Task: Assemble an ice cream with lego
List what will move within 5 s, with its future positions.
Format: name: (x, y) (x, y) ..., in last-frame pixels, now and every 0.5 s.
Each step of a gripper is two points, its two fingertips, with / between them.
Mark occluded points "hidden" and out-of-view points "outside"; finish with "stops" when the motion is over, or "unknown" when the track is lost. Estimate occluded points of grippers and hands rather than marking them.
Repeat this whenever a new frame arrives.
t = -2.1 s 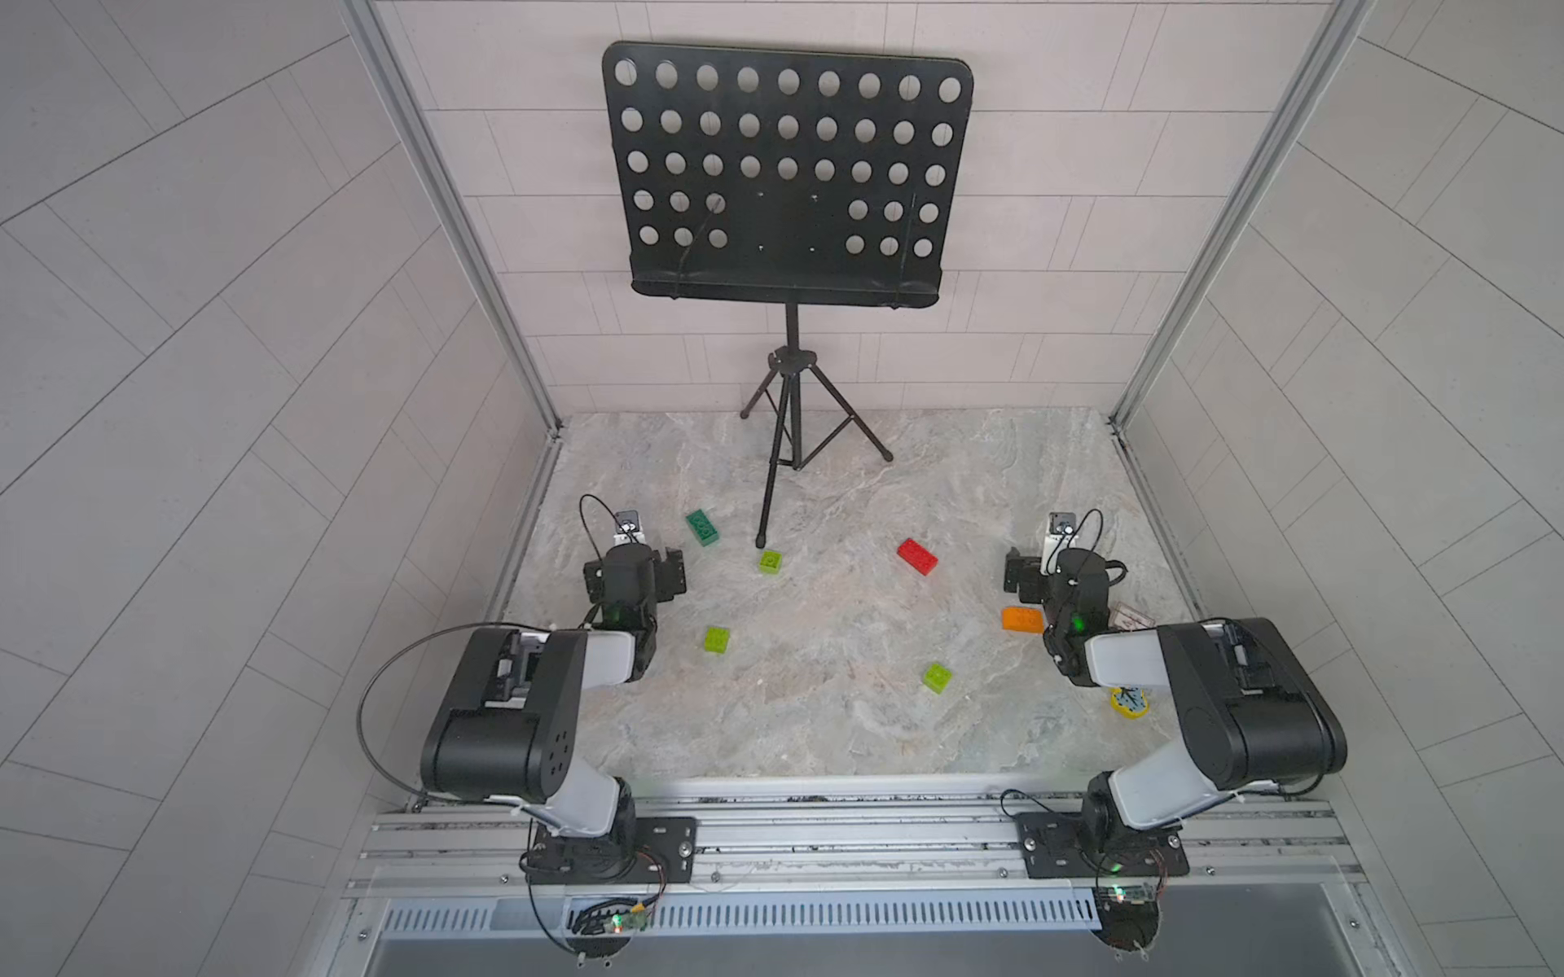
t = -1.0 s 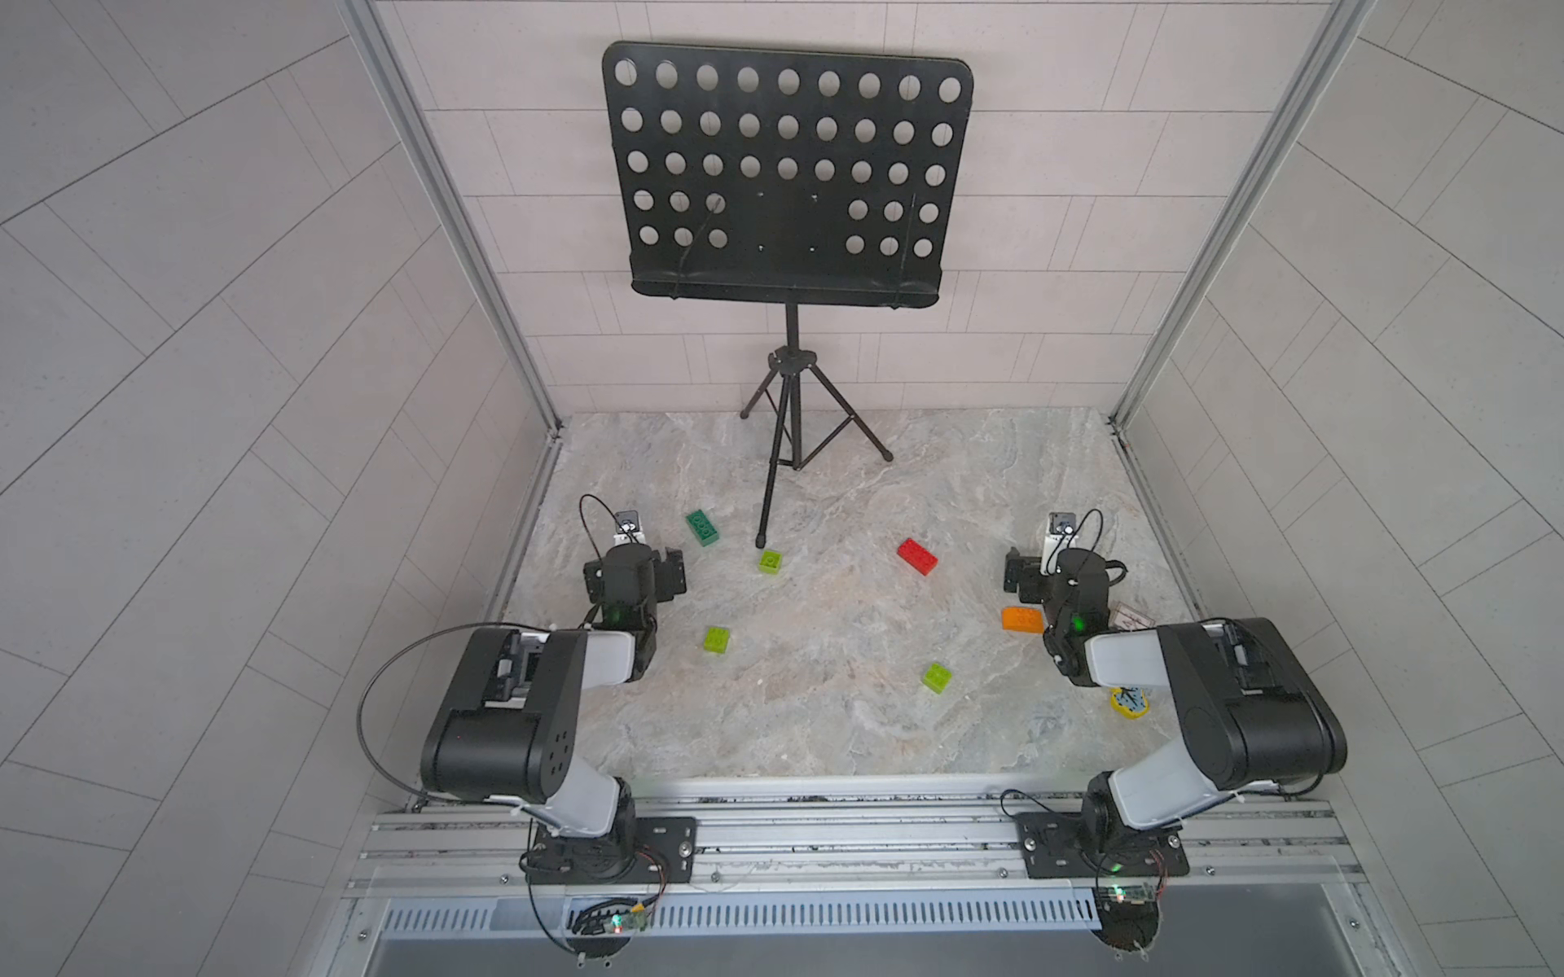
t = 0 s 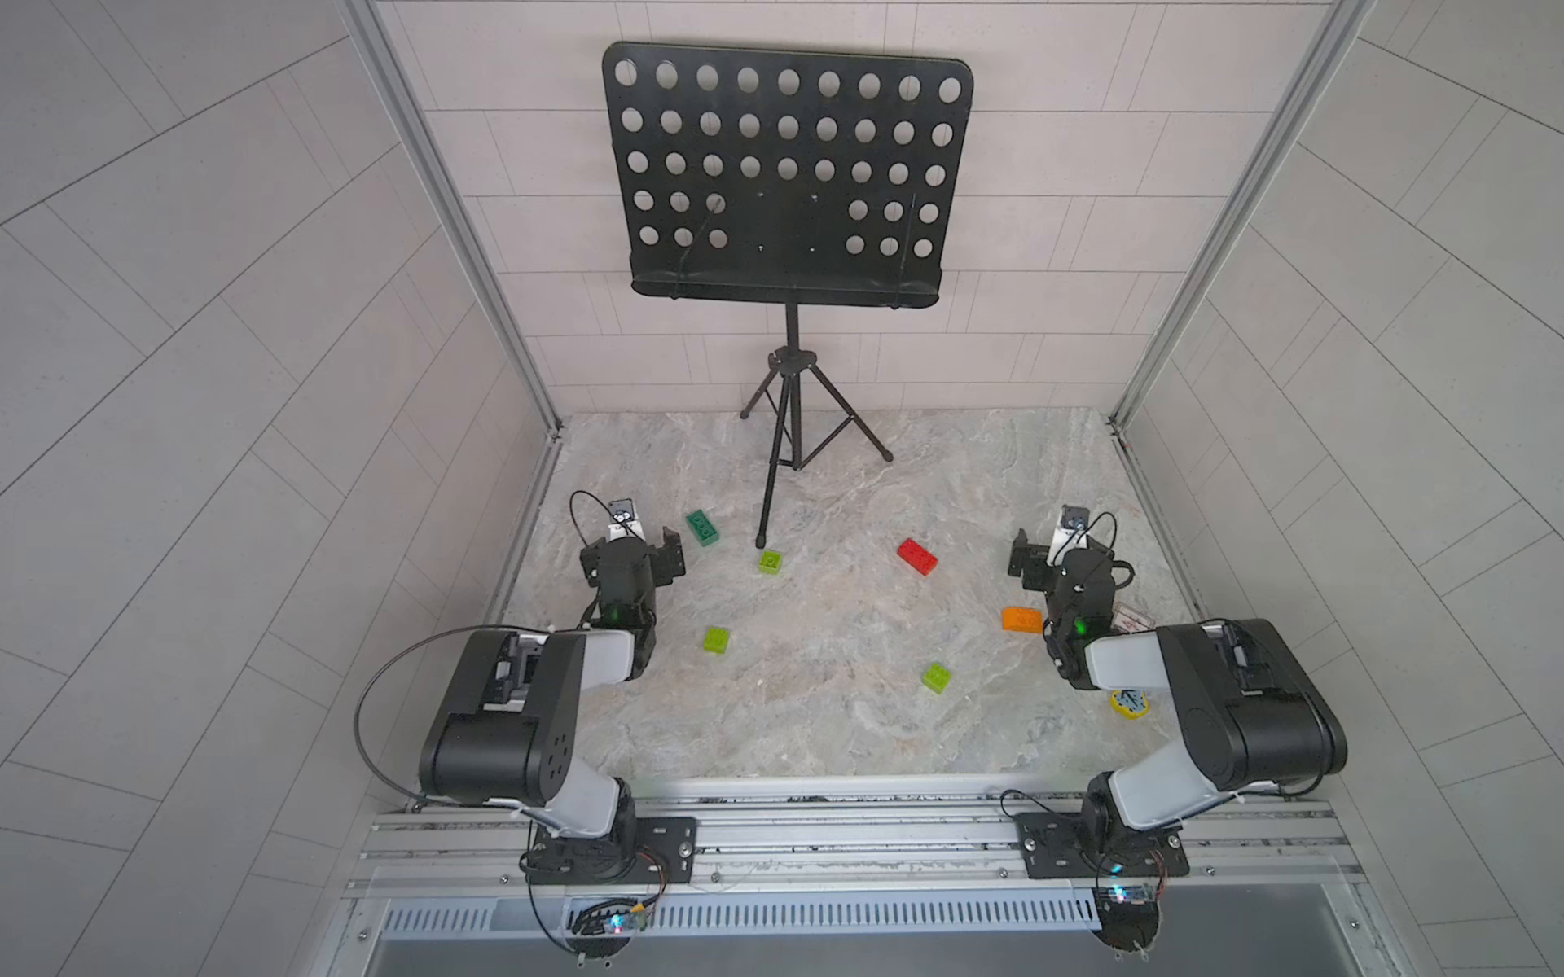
left gripper: (586, 547)/(670, 530) (591, 554)/(675, 540) (564, 540)/(655, 506) (601, 506)/(670, 481) (662, 598)/(720, 584) (646, 619)/(700, 598) (661, 623)/(717, 606) (665, 623)/(723, 608) (665, 623)/(723, 608) (663, 623)/(721, 608) (653, 628)/(722, 610)
right gripper: (1019, 530)/(1100, 547) (1017, 545)/(1095, 554) (1021, 508)/(1105, 525) (980, 542)/(987, 510) (871, 621)/(930, 607) (858, 650)/(916, 627) (908, 682)/(966, 654) (914, 699)/(982, 664) (922, 690)/(960, 670) (906, 683)/(938, 666) (872, 669)/(905, 655)

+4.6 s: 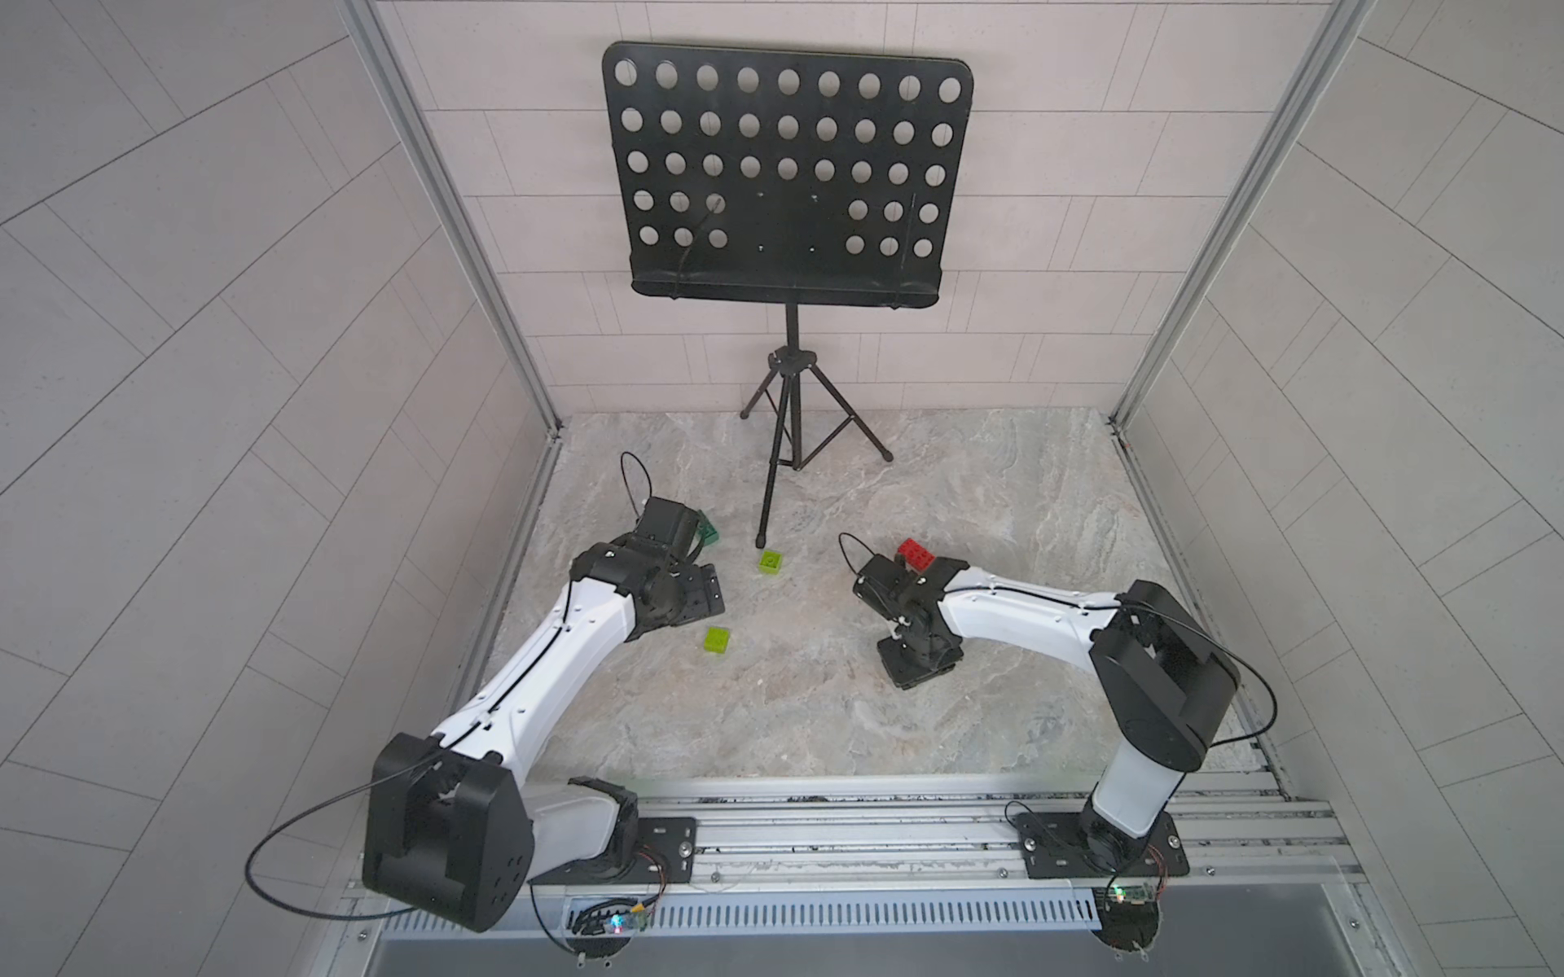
lime green square lego brick: (716, 640) (716, 640) (716, 640) (716, 640) (715, 640) (728, 638) (761, 634) (788, 630) (815, 627) (832, 627) (835, 632)
left gripper: (662, 623)/(721, 608) (651, 630)/(722, 610) (640, 636)/(723, 613) (658, 637)/(733, 626) (689, 636)/(738, 637) (711, 636)/(745, 637) (744, 631)/(778, 634) (771, 627)/(805, 632) (798, 623)/(832, 629) (815, 622)/(849, 631) (818, 627)/(852, 638)
right gripper: (902, 681)/(934, 664) (865, 666)/(898, 653) (828, 650)/(862, 642) (853, 638)/(891, 619) (903, 614)/(894, 582) (909, 600)/(898, 569) (919, 597)/(911, 570) stops

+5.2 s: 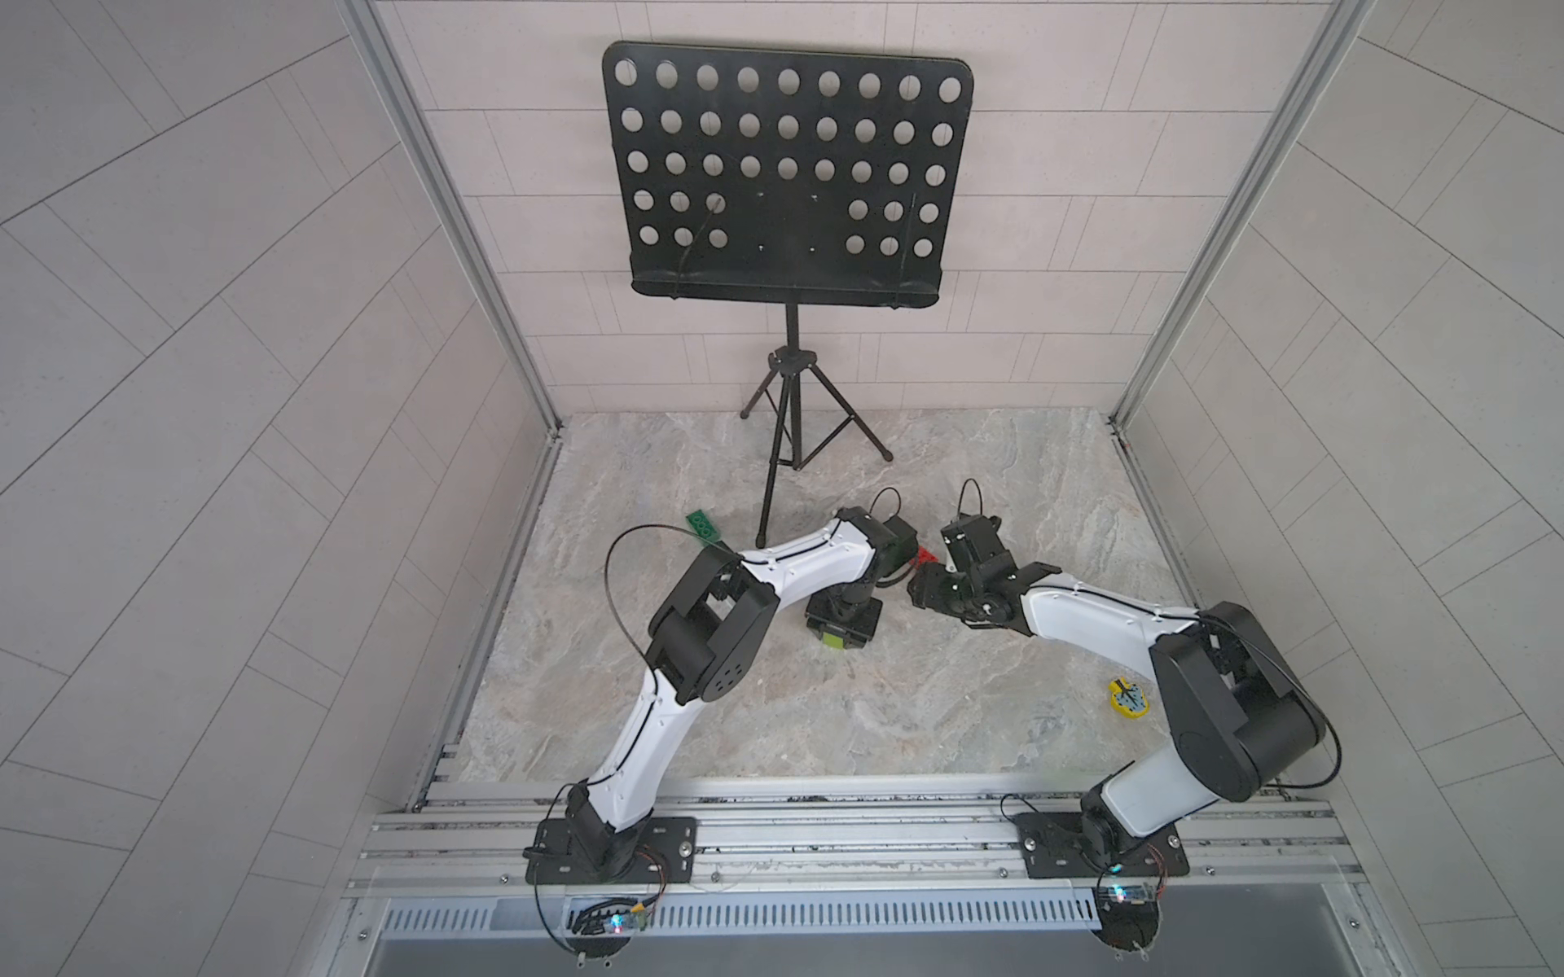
lime green square lego brick: (833, 637) (826, 640) (800, 649) stops
lime green square lego brick: (836, 633) (829, 635) (802, 645) hidden hidden hidden hidden (807, 640) stops
left gripper: (819, 628)/(853, 640) (812, 631)/(846, 643) (782, 640)/(816, 651) (768, 629)/(802, 635) (762, 628)/(797, 630) (763, 634)/(798, 637) (760, 637)/(795, 637) (742, 612)/(808, 613) (738, 569)/(802, 571) (746, 556)/(792, 559) (753, 561)/(787, 563)

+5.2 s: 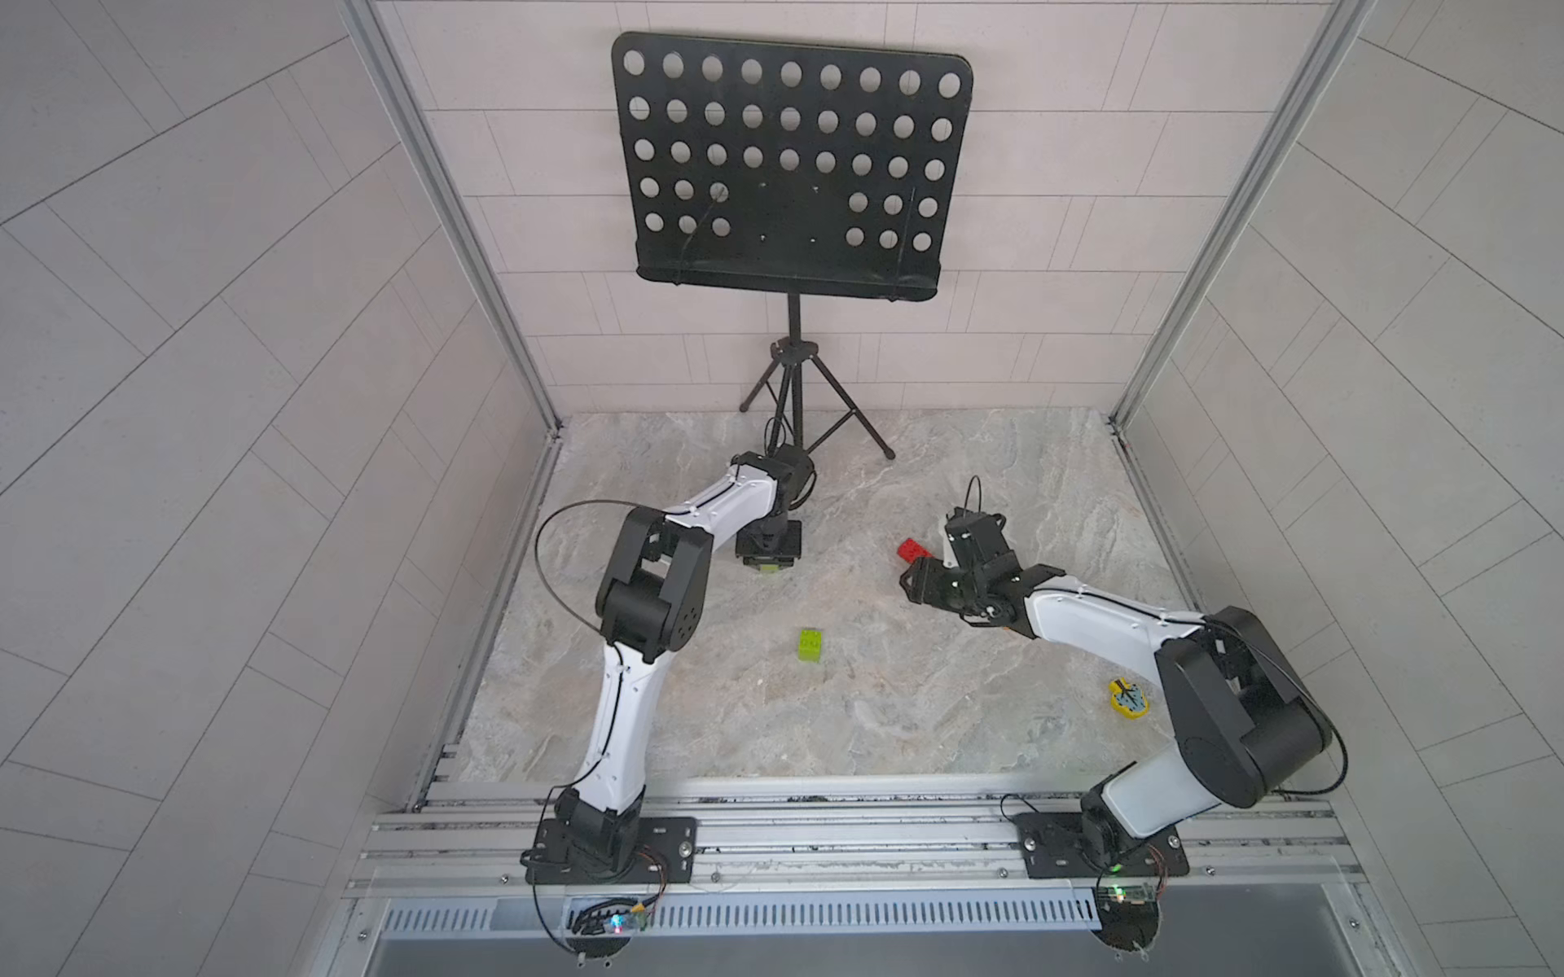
lime green square lego brick: (770, 562) hidden (798, 588) (806, 598) (810, 601) (813, 601) (814, 597) (824, 581) (838, 562) hidden (885, 640)
left gripper: (753, 562)/(787, 564) (759, 567)/(788, 559) (793, 598)/(812, 580) (801, 607)/(818, 588) (805, 611)/(823, 591) (809, 611)/(827, 593) (806, 614)/(828, 583) (771, 604)/(808, 563) (712, 588)/(765, 560) (689, 597)/(745, 579) (681, 604)/(739, 587)
right gripper: (909, 598)/(902, 574) (885, 603)/(881, 579) (816, 614)/(835, 589) (806, 618)/(820, 589) (803, 615)/(817, 587) (800, 612)/(813, 588) (799, 607)/(810, 587) (809, 592)/(821, 574) (856, 604)/(877, 588) (896, 650)/(927, 634) (874, 650)/(904, 633)

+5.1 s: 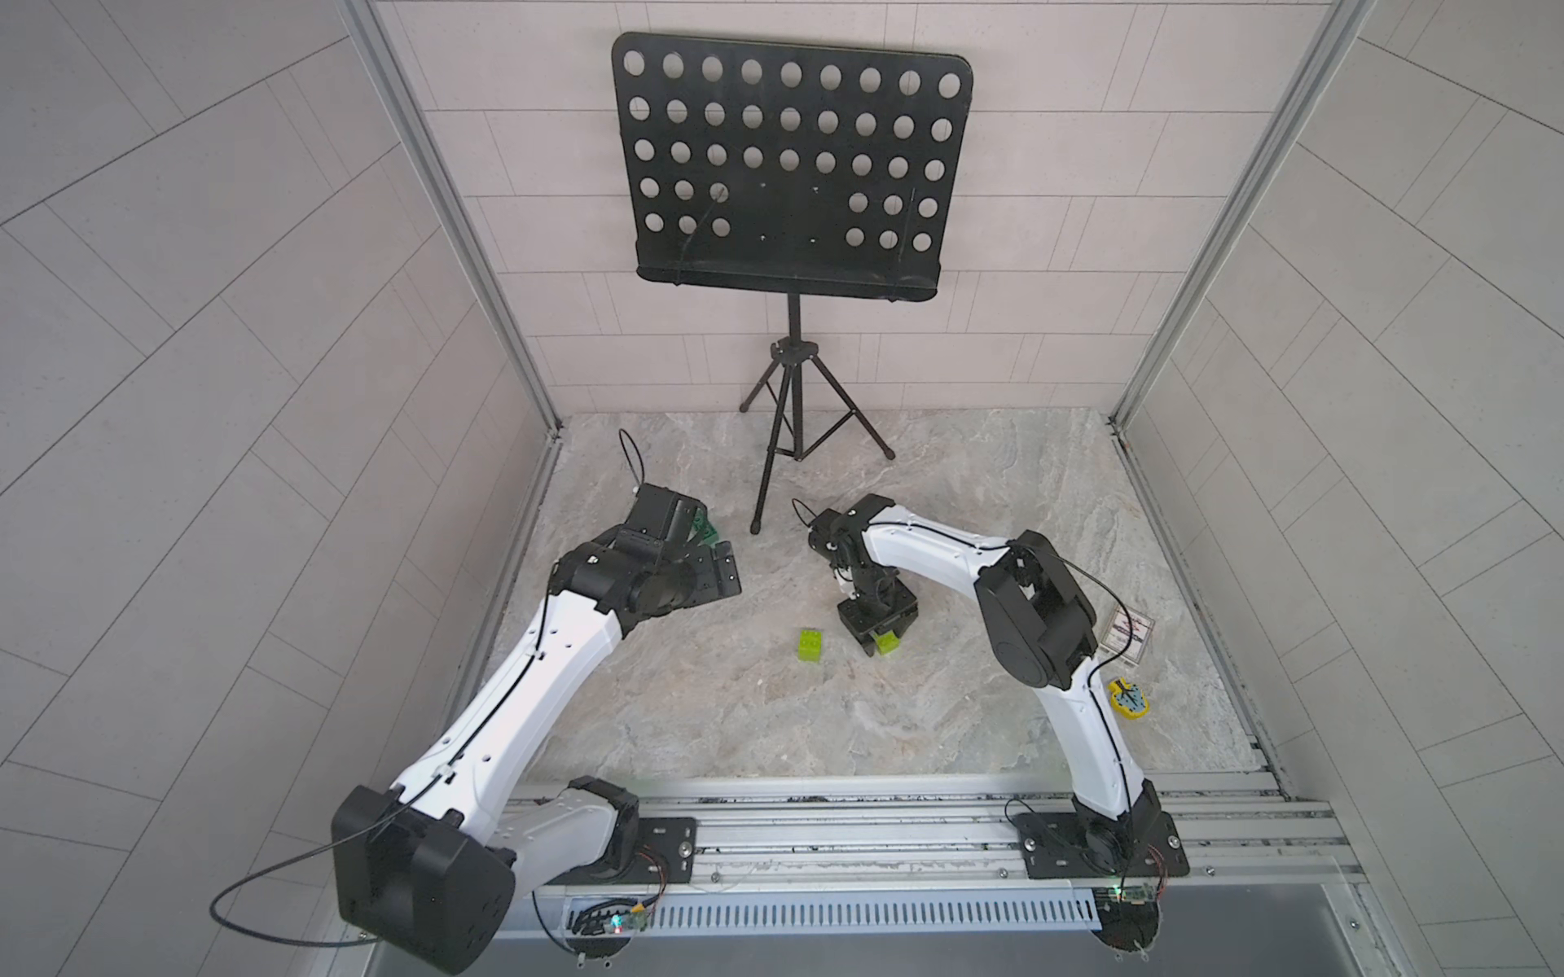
lime green square lego brick: (885, 640) (880, 640) hidden hidden (880, 640) (879, 638) (878, 636) (853, 629) (812, 620) (800, 632) (806, 635)
left gripper: (679, 606)/(738, 589) (704, 611)/(760, 606) (773, 620)/(821, 627) (842, 628)/(882, 648) (860, 632)/(893, 651) (863, 631)/(892, 648) (863, 629)/(892, 646) (837, 623)/(868, 636) (795, 615)/(829, 621) (783, 627)/(817, 632) (788, 630)/(823, 635)
right gripper: (870, 650)/(899, 633) (894, 594)/(953, 584) (940, 592)/(969, 574) (985, 591)/(984, 564) (993, 591)/(986, 563) (992, 592)/(985, 564) (992, 593)/(985, 564) (970, 591)/(964, 563) (934, 587)/(928, 560) (885, 600)/(878, 583) (870, 607)/(863, 594)

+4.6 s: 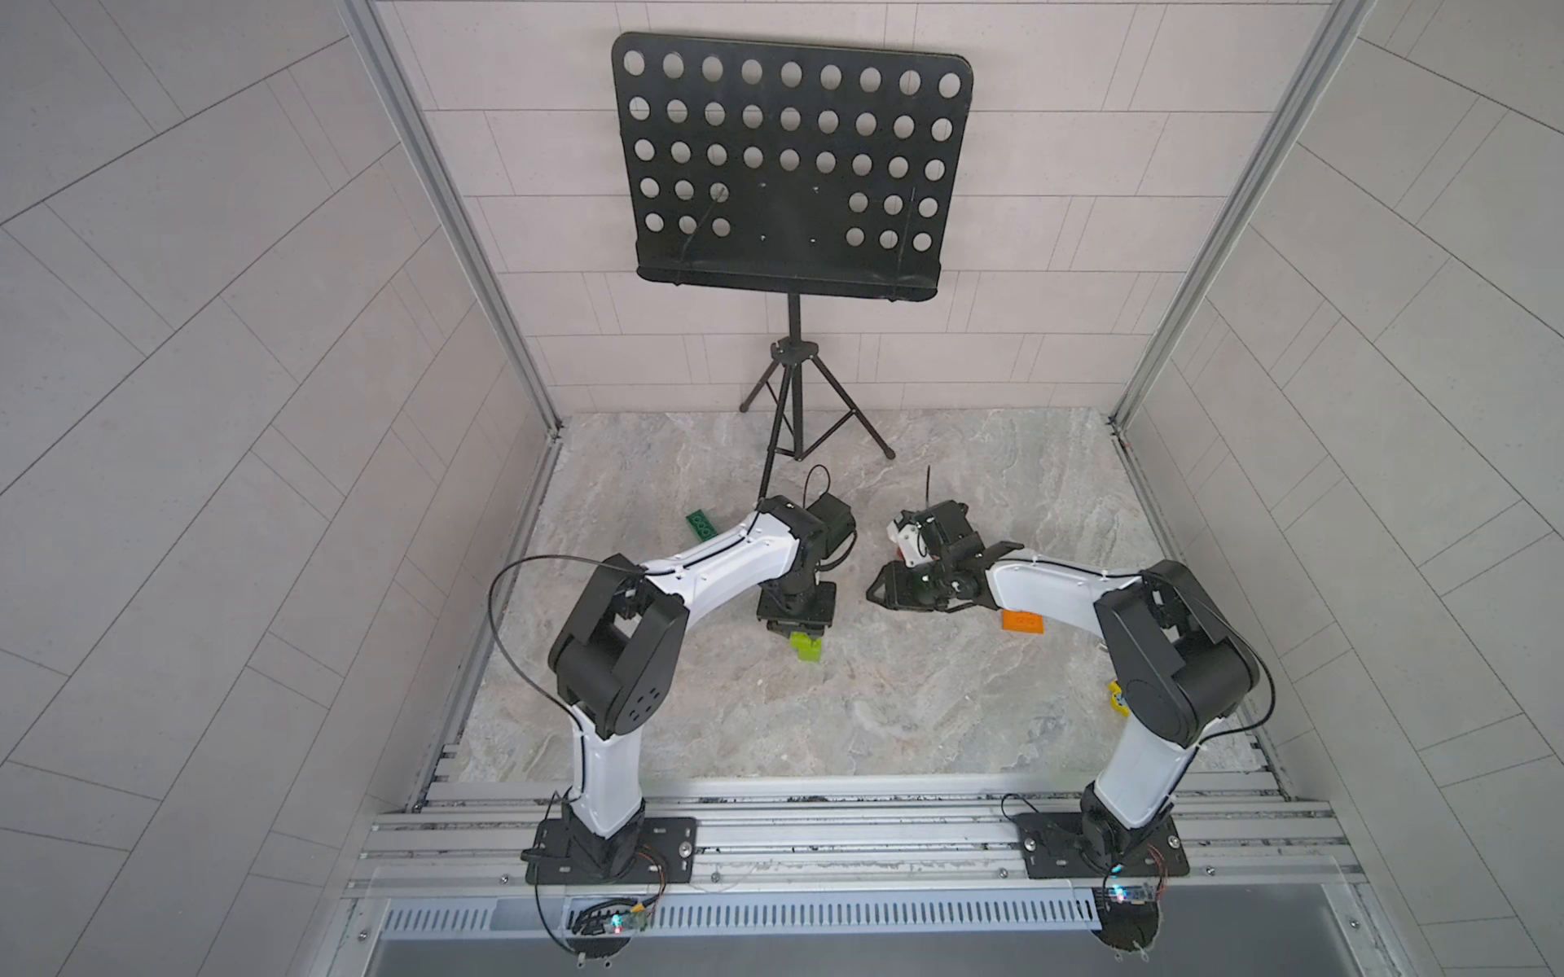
left gripper: (782, 630)/(816, 635) (790, 630)/(824, 635) (798, 632)/(832, 641) (799, 633)/(833, 642) (799, 633)/(833, 642) (797, 634)/(831, 644) (783, 634)/(842, 648) (747, 620)/(827, 625) (656, 565)/(722, 513) (665, 540)/(719, 496) (676, 543)/(714, 512)
right gripper: (875, 603)/(868, 589) (869, 607)/(861, 595) (868, 610)/(860, 600) (868, 611)/(860, 601) (868, 612)/(860, 602) (868, 613)/(860, 603) (868, 613)/(860, 603) (867, 613)/(860, 603) (870, 611)/(863, 596) (902, 596)/(892, 574) (917, 595)/(907, 569)

